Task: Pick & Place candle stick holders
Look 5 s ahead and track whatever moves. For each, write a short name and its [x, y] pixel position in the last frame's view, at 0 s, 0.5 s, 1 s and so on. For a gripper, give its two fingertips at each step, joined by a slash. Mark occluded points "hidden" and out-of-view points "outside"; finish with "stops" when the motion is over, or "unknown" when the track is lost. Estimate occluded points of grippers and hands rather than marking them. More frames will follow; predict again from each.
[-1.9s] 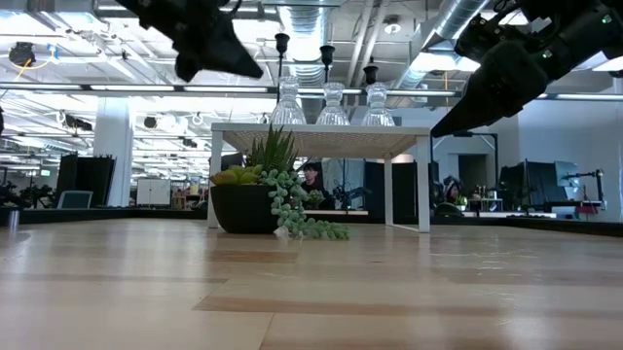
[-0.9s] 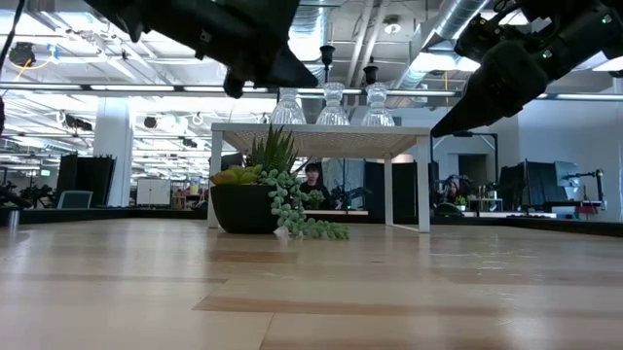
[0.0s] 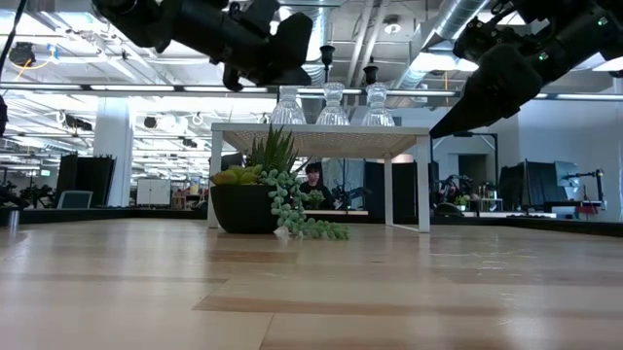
ribbed clear glass candlestick holder: [288, 102] [286, 103] [283, 104] [281, 104] [280, 104] [280, 104] [280, 104] [280, 104] [279, 104] [274, 104] [272, 104]
robot's left gripper: [310, 79]/[310, 79] [301, 81]/[301, 81] [293, 86]/[293, 86] [289, 86]/[289, 86] [271, 52]/[271, 52] [206, 33]/[206, 33] [191, 36]/[191, 36] stops
robot's right gripper: [431, 135]/[431, 135] [431, 135]/[431, 135] [431, 135]/[431, 135] [431, 135]/[431, 135] [413, 95]/[413, 95] [358, 77]/[358, 77] [296, 78]/[296, 78] [291, 87]/[291, 87] [297, 94]/[297, 94] [288, 95]/[288, 95] [288, 94]/[288, 94]

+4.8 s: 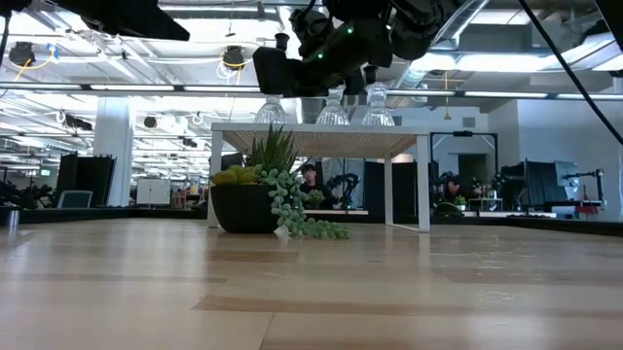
robot's right gripper: [285, 95]/[285, 95] [287, 81]/[287, 81] [313, 94]/[313, 94] [347, 91]/[347, 91] [339, 100]/[339, 100] [350, 76]/[350, 76] [357, 71]/[357, 71] [338, 87]/[338, 87] [347, 90]/[347, 90] [339, 97]/[339, 97] [334, 95]/[334, 95]

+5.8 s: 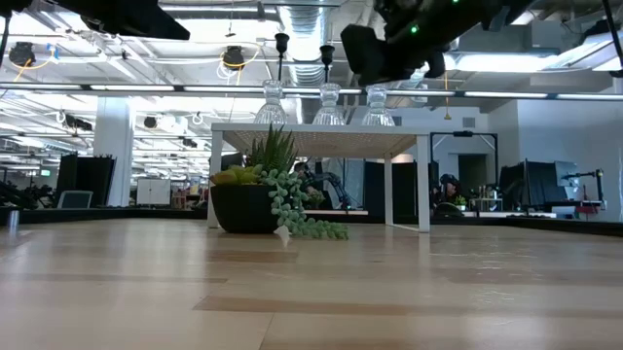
robot's left gripper: [188, 33]/[188, 33] [188, 33]/[188, 33] [188, 33]/[188, 33] [188, 33]/[188, 33] [188, 34]/[188, 34] [196, 10]/[196, 10] outside outside stops
robot's right gripper: [358, 82]/[358, 82] [370, 92]/[370, 92] [375, 93]/[375, 93] [368, 80]/[368, 80] [417, 61]/[417, 61] [434, 52]/[434, 52] [453, 23]/[453, 23] [464, 17]/[464, 17] [512, 8]/[512, 8] [520, 14]/[520, 14] [513, 57]/[513, 57]

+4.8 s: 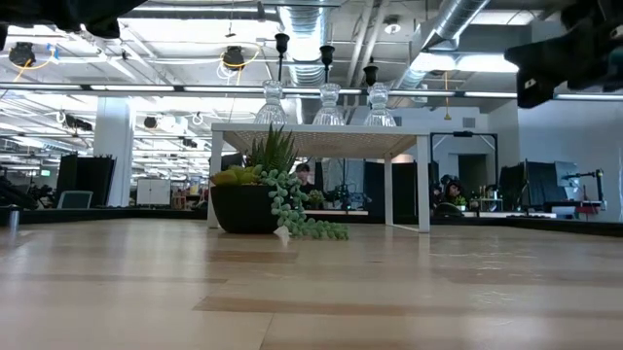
robot's left gripper: outside outside outside outside outside outside [182, 11]/[182, 11] [177, 9]/[177, 8] outside [154, 21]/[153, 21] [155, 68]/[155, 68]
robot's right gripper: [508, 52]/[508, 52] [513, 63]/[513, 63] [516, 70]/[516, 70] stops

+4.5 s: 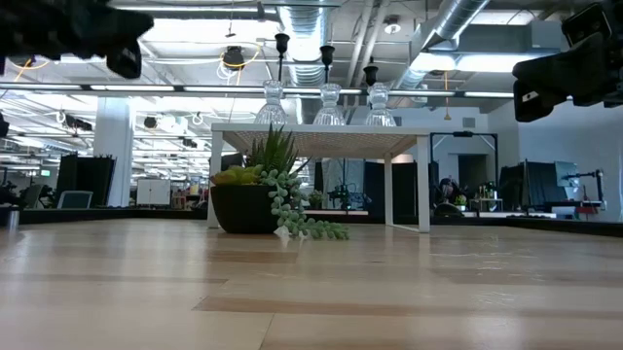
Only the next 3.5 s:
robot's left gripper: [154, 21]/[153, 21] [155, 68]/[155, 68] [153, 89]/[153, 89] stops

